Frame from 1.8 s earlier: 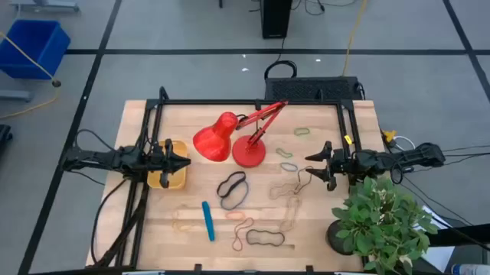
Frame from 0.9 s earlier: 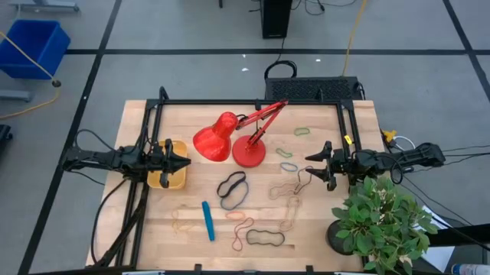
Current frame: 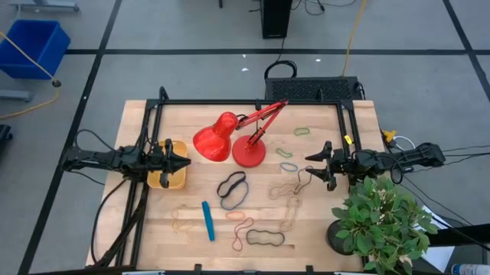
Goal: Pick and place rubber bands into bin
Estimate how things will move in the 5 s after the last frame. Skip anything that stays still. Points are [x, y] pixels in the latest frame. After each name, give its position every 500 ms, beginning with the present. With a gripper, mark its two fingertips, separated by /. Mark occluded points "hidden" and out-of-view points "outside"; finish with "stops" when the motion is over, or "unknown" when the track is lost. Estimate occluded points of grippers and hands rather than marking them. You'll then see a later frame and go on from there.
robot's left gripper: [191, 161]/[191, 163] [191, 161]/[191, 163] [191, 161]/[191, 163] [191, 161]/[191, 163] [191, 161]/[191, 163] [191, 158]/[191, 160] [190, 150]/[191, 157] [190, 148]/[192, 156] [193, 134]/[197, 141] [205, 124]/[209, 129] [212, 120]/[216, 125]
robot's right gripper: [306, 169]/[305, 159] [306, 170]/[305, 159] [306, 169]/[305, 159] [306, 169]/[305, 159] [306, 169]/[305, 159] [306, 169]/[305, 159] [306, 169]/[305, 159] [306, 168]/[305, 158] [306, 159]/[307, 150] stops

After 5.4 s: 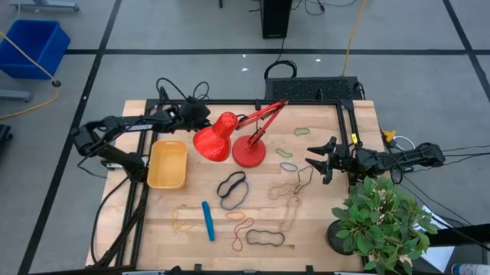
black rubber band: hidden hidden hidden hidden hidden hidden [200, 124] [180, 130] [169, 145] [168, 166] [170, 169]
robot's left gripper: [209, 121]/[215, 127] [206, 120]/[214, 126] [211, 119]/[219, 127] [209, 126]/[216, 133] [211, 127]/[212, 129] [210, 125]/[210, 125] [190, 109]/[191, 109] [169, 110]/[170, 111] [161, 134]/[162, 135] [164, 154]/[164, 154] [166, 156]/[168, 157]

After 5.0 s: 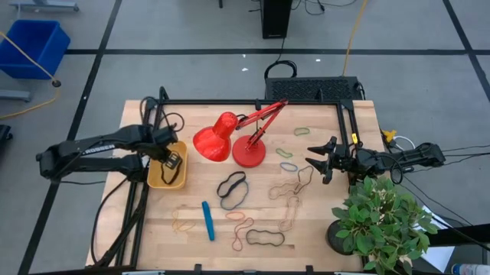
robot's left gripper: [166, 156]/[168, 157] [166, 157]/[167, 158] [166, 157]/[170, 159] [174, 147]/[179, 153] [189, 151]/[192, 157] [194, 166]/[192, 175] [189, 190]/[188, 199] [190, 213]/[189, 222] [192, 216]/[191, 225] [191, 218]/[190, 222] [191, 221]/[191, 222]

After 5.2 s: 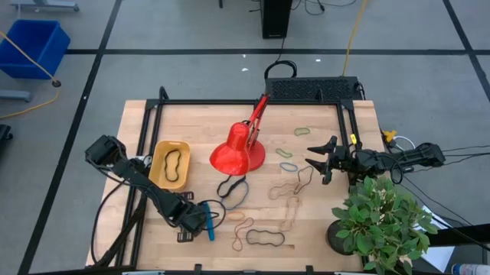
thin yellow rubber band: hidden hidden [193, 201] [187, 174] [180, 167] [175, 167] hidden hidden hidden hidden [171, 167]
robot's left gripper: [191, 222]/[191, 222] [193, 226]/[193, 226] [200, 202]/[200, 202] [191, 167]/[191, 167] [177, 150]/[177, 150] [168, 154]/[168, 154] [160, 161]/[160, 161] [168, 161]/[169, 162] [165, 161]/[170, 167] [189, 167]/[192, 176] [195, 183]/[194, 194]

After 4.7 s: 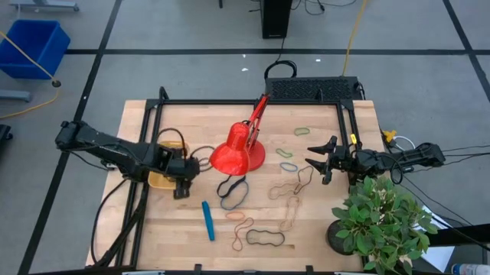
wide blue rubber band: [208, 221] [208, 221] [208, 221] [208, 221] [208, 221] [209, 221] [213, 221] [209, 212] [191, 179] [184, 168] [179, 167]
robot's left gripper: [192, 173]/[192, 184] [200, 192]/[198, 204] [203, 202]/[202, 213] [205, 198]/[204, 209] [206, 196]/[204, 207] [207, 199]/[206, 204] [208, 204]/[208, 204] [211, 199]/[211, 200] [188, 169]/[188, 169] [177, 146]/[177, 146] [167, 154]/[167, 154]

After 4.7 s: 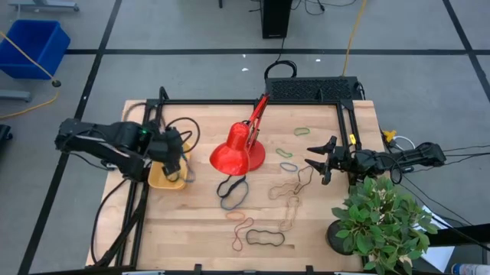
wide blue rubber band: [184, 167] [175, 167] [173, 165] stops
robot's left gripper: [175, 146]/[175, 146] [164, 158]/[164, 158] [167, 162]/[167, 162] [170, 155]/[172, 159] [176, 155]/[180, 162] [200, 159]/[204, 165] [213, 165]/[216, 171] [219, 173]/[222, 179] [221, 178]/[224, 184] [222, 182]/[223, 183] [217, 183]/[217, 183]

